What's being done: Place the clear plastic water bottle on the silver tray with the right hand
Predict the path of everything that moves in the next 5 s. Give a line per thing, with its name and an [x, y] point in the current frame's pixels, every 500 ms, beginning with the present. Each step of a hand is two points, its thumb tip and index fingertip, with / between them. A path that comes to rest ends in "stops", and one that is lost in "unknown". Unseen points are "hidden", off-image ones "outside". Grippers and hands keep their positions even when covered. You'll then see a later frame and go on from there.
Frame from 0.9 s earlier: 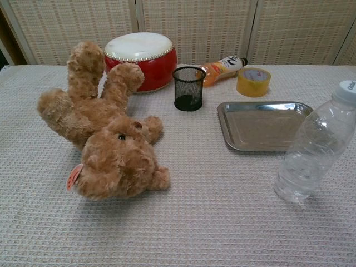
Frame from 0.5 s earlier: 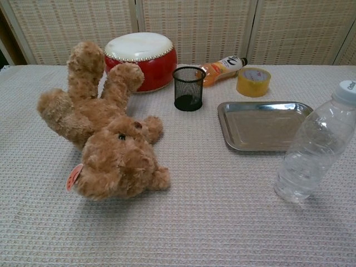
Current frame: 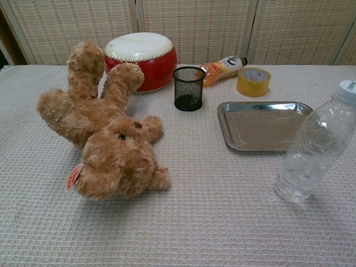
clear plastic water bottle: [316, 145] [316, 145] [315, 144] [314, 143] [320, 97] [343, 63] [314, 56] [333, 42] [345, 58] [322, 55] [305, 30]
right robot hand: outside [355, 159]/[317, 106] [325, 160]/[290, 112] [306, 156]/[280, 121] [308, 110]/[294, 75] [323, 82]/[317, 54] [319, 44]/[297, 36] [332, 30]/[315, 22] [327, 73]/[318, 52] [316, 52]/[302, 40] [301, 16]/[291, 10]

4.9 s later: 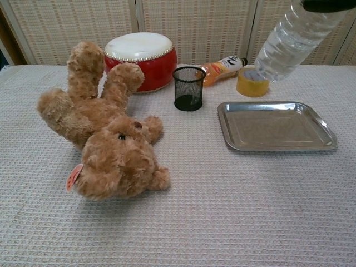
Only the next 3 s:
clear plastic water bottle: [305, 23] [307, 58] [305, 48] [303, 72] [289, 89] [294, 93] [296, 93]
right robot hand: [303, 5]/[293, 0] [293, 58]/[282, 49] [294, 48]/[281, 37] [289, 75]/[279, 66] [275, 92]/[268, 84] [285, 94]/[274, 58] [340, 94]/[323, 42]

